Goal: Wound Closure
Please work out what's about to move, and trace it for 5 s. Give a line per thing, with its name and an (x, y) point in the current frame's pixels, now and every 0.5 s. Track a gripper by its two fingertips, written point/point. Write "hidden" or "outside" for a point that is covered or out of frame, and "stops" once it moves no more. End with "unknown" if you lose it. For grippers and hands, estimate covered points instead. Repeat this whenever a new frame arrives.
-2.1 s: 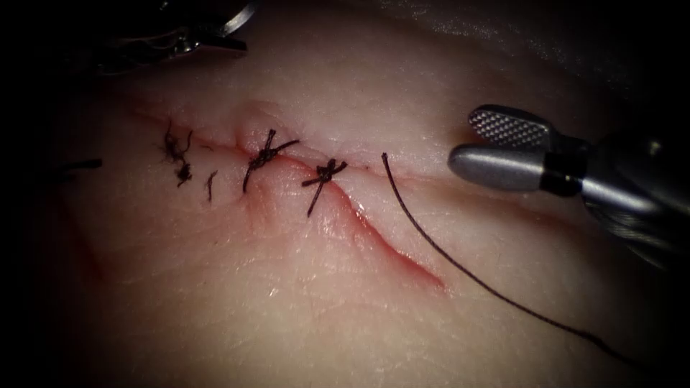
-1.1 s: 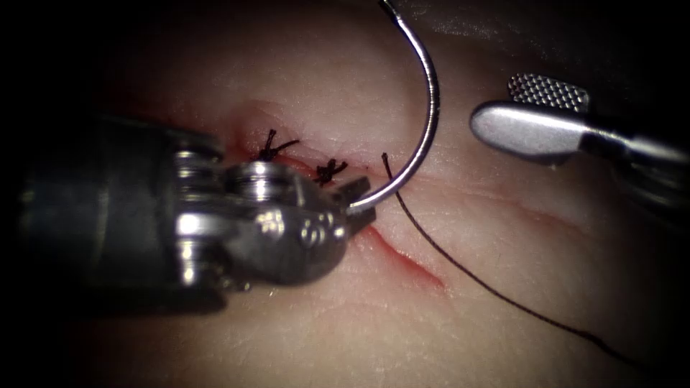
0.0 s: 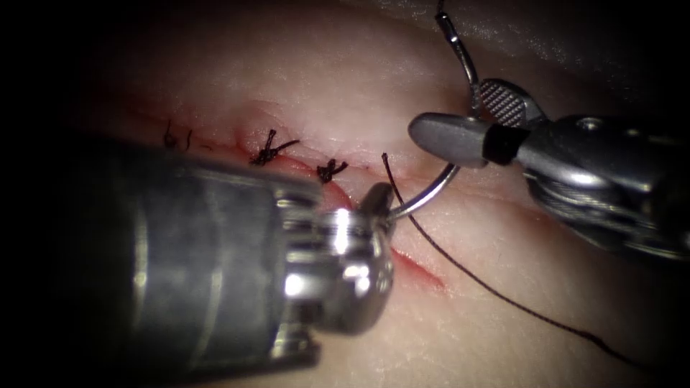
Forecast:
curved suture needle: (444, 123) (458, 131) (462, 144) (429, 178) (394, 202) (399, 213) (395, 223) (376, 242) (360, 221) (364, 214) (371, 225)
black suture thread: (488, 288) (488, 288) (488, 287) (486, 283) (481, 279) (480, 278) (476, 276) (470, 271) (465, 269) stops
left gripper: (387, 186)/(394, 218) (391, 163)/(413, 239) (391, 147)/(426, 252) (379, 163)/(409, 236) (369, 175)/(386, 231) (381, 188)/(396, 240) (400, 199)/(412, 252) (402, 224)/(406, 254) (397, 205)/(398, 221) (399, 193)/(403, 210) (406, 192)/(409, 217)
right gripper: (480, 86)/(409, 127) (477, 76)/(434, 105) (464, 71)/(445, 91) (413, 84)/(403, 109) (370, 94)/(363, 124) (371, 102)/(364, 133) (365, 110)/(358, 142) (346, 122)/(338, 157) (370, 72)/(342, 162) (386, 55)/(345, 160) (379, 63)/(342, 144)

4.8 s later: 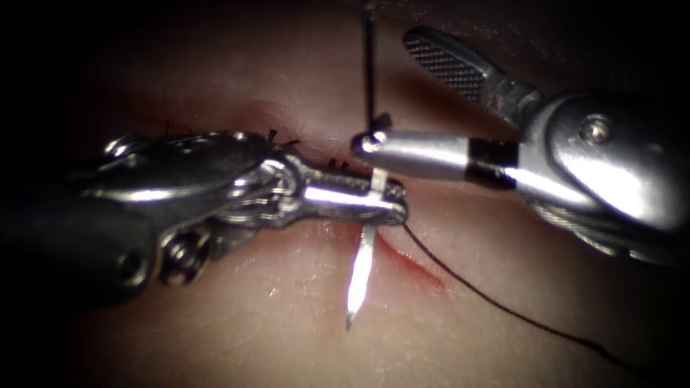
curved suture needle: (369, 221) (375, 231) (405, 221) (436, 211) (409, 188) (418, 160) (419, 152) (402, 159) (390, 163) (388, 157) (377, 164)
black suture thread: (464, 269) (464, 269) (461, 259) (458, 248) (449, 246) (447, 247) (445, 251) (438, 245) (431, 237) (431, 234) (427, 228)
left gripper: (403, 189)/(406, 213) (411, 198)/(413, 223) (380, 189)/(389, 264) (349, 179)/(365, 305) (366, 241)/(376, 300) (369, 262)/(380, 311) (354, 274)/(365, 324) (346, 278)/(357, 330) stops
right gripper: (405, 37)/(353, 144) (340, 102)/(326, 142) (388, 114)/(373, 148) (437, 126)/(420, 154) (408, 109)/(392, 135) (419, 85)/(403, 109) (420, 75)/(403, 100) (399, 82)/(383, 107) (386, 87)/(372, 113) (383, 86)/(369, 110) (370, 95)/(358, 119)

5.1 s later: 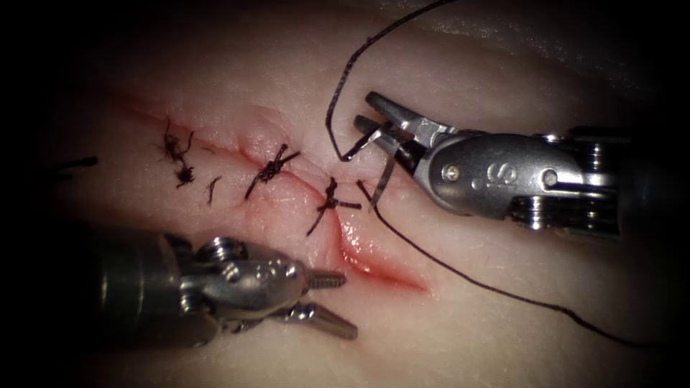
curved suture needle: (375, 165) (354, 192) (353, 214) (350, 227) (348, 240) (331, 261) (322, 271) (316, 277) (331, 275) (349, 249) (360, 231)
black suture thread: (426, 226) (420, 178) (420, 189) (420, 186) (420, 184) (399, 157) (388, 144) (381, 135) (399, 135) (402, 158) (403, 174)
left gripper: (346, 279)/(357, 334) (343, 278)/(354, 332) (336, 278)/(348, 331) (329, 275)/(340, 327) (321, 271)/(332, 323) (319, 271)/(329, 322) (319, 273)/(328, 323) (318, 275)/(328, 325) (318, 275)/(329, 325) (324, 287)/(334, 340) (319, 294)/(328, 347)
right gripper: (368, 97)/(356, 121) (342, 127)/(334, 150) (340, 147)/(329, 169) (342, 160)/(329, 182) (344, 174)/(329, 195) (322, 197)/(308, 218) (310, 207)/(296, 228) (302, 213)/(287, 234) (327, 211)/(310, 232) (349, 184)/(332, 204) (362, 164)/(345, 184)

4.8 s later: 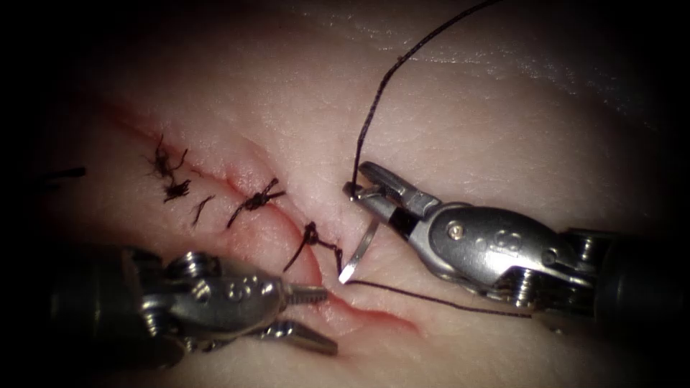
curved suture needle: (360, 234) (360, 226) (346, 232) (310, 257) (307, 271) (354, 271) (322, 284) (293, 283) (306, 290) stops
black suture thread: (404, 172) (401, 176) (413, 178) (448, 178) (478, 191) (501, 224) (483, 228) (448, 194) (423, 172) (409, 167) (405, 160)
left gripper: (328, 294)/(336, 349) (307, 293)/(316, 344) (294, 290)/(303, 339) (294, 285)/(304, 335) (292, 282)/(302, 334) (288, 283)/(298, 336) (286, 282)/(295, 335) (285, 283)/(293, 336) stops
right gripper: (362, 167)/(345, 188) (362, 158)/(346, 179) (345, 164)/(333, 185) (303, 193)/(299, 215) (301, 213)/(301, 235) (358, 221)/(355, 241) (323, 233)/(319, 257) (297, 234)/(293, 258) (305, 242)/(300, 265) stops

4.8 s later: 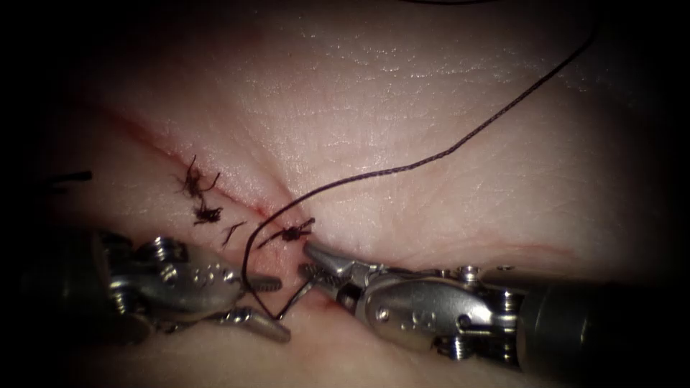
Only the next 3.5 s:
curved suture needle: (306, 291) (307, 289) (333, 287) (397, 216) (482, 149) (502, 155) stops
black suture thread: (408, 167) (401, 150) (442, 174) (471, 187) (498, 247) (510, 283) stops
left gripper: (281, 283)/(290, 337) (281, 285)/(290, 338) (282, 284)/(291, 338) (286, 280)/(294, 333) (297, 248)/(308, 302) (315, 177)/(331, 233) (314, 141)/(332, 196) (308, 151)/(323, 204)
right gripper: (306, 249)/(300, 269) (308, 244)/(300, 266) (335, 245)/(325, 265) (399, 165)/(388, 188) (500, 75)/(484, 100) (524, 77)/(507, 99) (519, 97)/(506, 114) (521, 94)/(508, 110)

